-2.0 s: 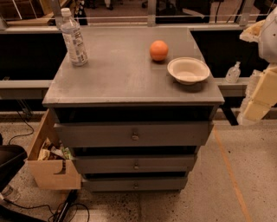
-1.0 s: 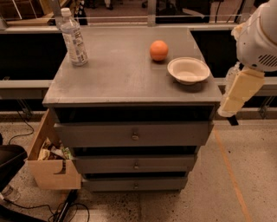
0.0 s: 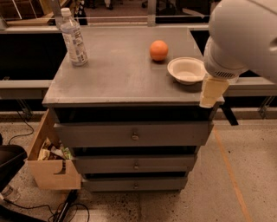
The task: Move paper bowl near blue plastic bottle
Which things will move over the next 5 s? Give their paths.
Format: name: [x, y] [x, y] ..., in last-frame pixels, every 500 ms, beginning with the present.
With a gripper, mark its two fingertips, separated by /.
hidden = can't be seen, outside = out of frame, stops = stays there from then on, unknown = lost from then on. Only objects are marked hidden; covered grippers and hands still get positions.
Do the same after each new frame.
white paper bowl: [189, 71] [189, 71] [189, 71] [189, 71] [189, 71] [189, 71] [189, 71] [189, 71] [189, 71] [189, 68] [188, 60]
robot gripper: [213, 8]/[205, 106] [216, 12]/[207, 106] [222, 34]/[208, 109] [221, 36]/[209, 107] [222, 36]/[211, 105] [216, 35]/[206, 101] [210, 33]/[201, 97] [205, 31]/[195, 94] [199, 33]/[192, 90] [194, 40]/[189, 82] [190, 51]/[188, 72]

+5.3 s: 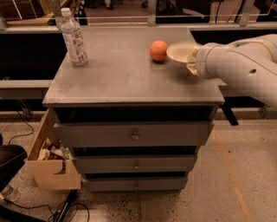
white paper bowl: [187, 54] [190, 55] [191, 49] [176, 36] [150, 32] [129, 39] [115, 47] [105, 54] [98, 58] [96, 60] [94, 62]
robot gripper: [188, 59]/[187, 65] [191, 60]/[190, 66] [192, 54]/[191, 62] [179, 43]/[178, 50] [155, 38]/[155, 46] [136, 44]/[137, 51] [122, 51]/[124, 58] [113, 57]/[114, 64] [107, 61]/[108, 67] [105, 63]/[107, 69] [103, 64]/[105, 70]

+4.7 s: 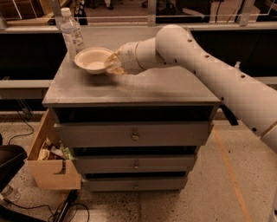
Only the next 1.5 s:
white paper bowl: [95, 60] [94, 62] [94, 64] [94, 66]
robot gripper: [104, 63]/[106, 69] [103, 64]/[105, 70] [100, 61]/[105, 75] [98, 58]/[106, 79]

